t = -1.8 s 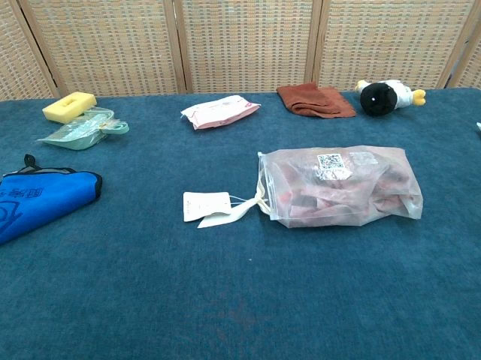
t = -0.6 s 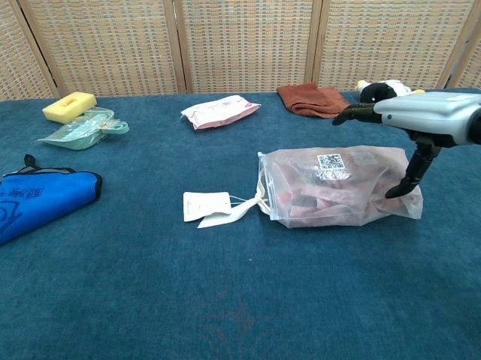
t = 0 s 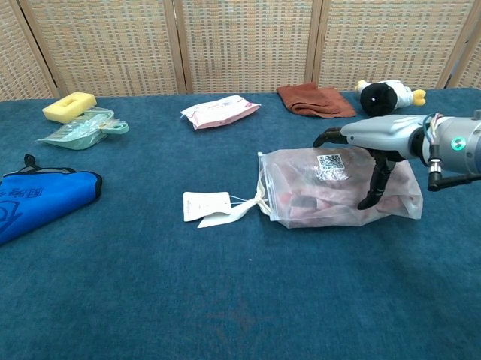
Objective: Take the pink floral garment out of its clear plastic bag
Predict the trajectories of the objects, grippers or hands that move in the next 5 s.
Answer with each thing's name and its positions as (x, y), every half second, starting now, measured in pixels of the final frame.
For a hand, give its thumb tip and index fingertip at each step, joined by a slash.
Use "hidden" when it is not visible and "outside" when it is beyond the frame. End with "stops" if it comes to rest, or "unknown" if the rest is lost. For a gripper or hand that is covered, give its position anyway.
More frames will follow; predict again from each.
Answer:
clear plastic bag: (340, 187) (344, 189) (346, 180) (300, 158) (259, 140) (241, 138) (238, 142) (244, 142) (245, 146) (238, 137) (237, 136)
pink floral garment: (340, 187) (343, 191) (345, 182) (298, 161) (257, 142) (239, 140) (237, 144) (243, 144) (244, 147) (238, 139) (237, 138)
left robot hand: outside outside outside outside (105, 137)/(139, 89) (143, 131)/(169, 86) (149, 124)/(171, 84) (148, 123)/(164, 88) (156, 125)/(166, 96) (156, 125)/(179, 92) (161, 123)/(186, 90)
right robot hand: (359, 207)/(314, 146) (363, 209)/(329, 157) (353, 187)/(334, 160) (311, 167)/(298, 138) (274, 150)/(266, 119) (255, 149)/(251, 117) (252, 152)/(248, 120) (258, 152)/(254, 120) (259, 155)/(254, 123) (252, 148)/(248, 115) (251, 148)/(248, 114)

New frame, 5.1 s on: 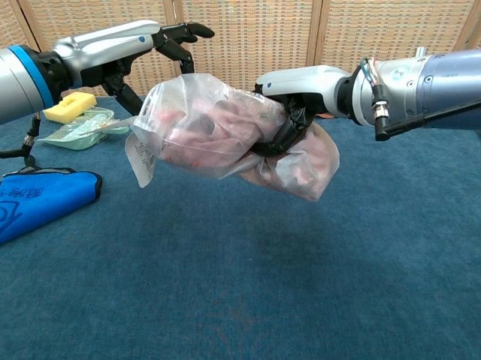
clear plastic bag: (237, 136) (229, 133) (225, 132) (225, 132) (227, 129) (224, 135) (216, 162) (211, 154) (213, 144) (229, 141) (238, 138)
pink floral garment: (237, 138) (228, 136) (225, 134) (224, 133) (225, 131) (222, 137) (213, 165) (208, 157) (211, 148) (227, 145) (235, 142)
left robot hand: (162, 123)/(188, 90) (167, 119)/(198, 85) (180, 117)/(213, 85) (189, 116)/(224, 87) (194, 108)/(215, 89) (196, 108)/(206, 98) (186, 135)/(195, 124) (180, 133)/(189, 123) (187, 122)/(197, 112) (205, 115)/(215, 104) (213, 114)/(222, 103)
right robot hand: (251, 148)/(248, 114) (246, 146)/(243, 112) (242, 143)/(240, 111) (242, 142)/(240, 110) (244, 139)/(242, 107) (246, 149)/(239, 112) (267, 192)/(228, 130) (311, 179)/(267, 107) (419, 211)/(352, 150) (380, 214)/(316, 191) (338, 223)/(269, 213)

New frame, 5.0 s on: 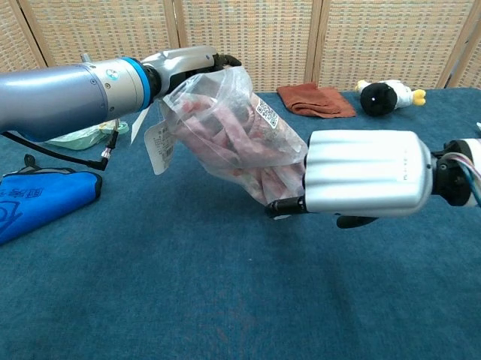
clear plastic bag: (238, 138) (241, 144) (242, 148) (240, 150) (240, 151) (238, 149) (246, 139) (291, 145) (328, 153) (355, 158) (358, 160)
pink floral garment: (235, 142) (238, 147) (239, 151) (237, 153) (237, 153) (234, 151) (227, 130) (164, 121) (135, 133) (122, 145) (125, 162)
left robot hand: (213, 114)/(222, 103) (216, 119)/(225, 109) (216, 123)/(226, 113) (215, 126)/(224, 115) (214, 127)/(224, 117) (204, 118)/(214, 108) (177, 95)/(190, 79) (108, 52)/(116, 30) outside outside outside
right robot hand: (338, 223)/(269, 213) (328, 222)/(258, 211) (317, 221)/(255, 210) (305, 219)/(263, 212) (296, 221)/(271, 218) (306, 221)/(286, 219) (338, 210)/(318, 208) (387, 184)/(368, 182) (425, 168)/(406, 166) (458, 160)/(430, 152) (479, 164)/(421, 128)

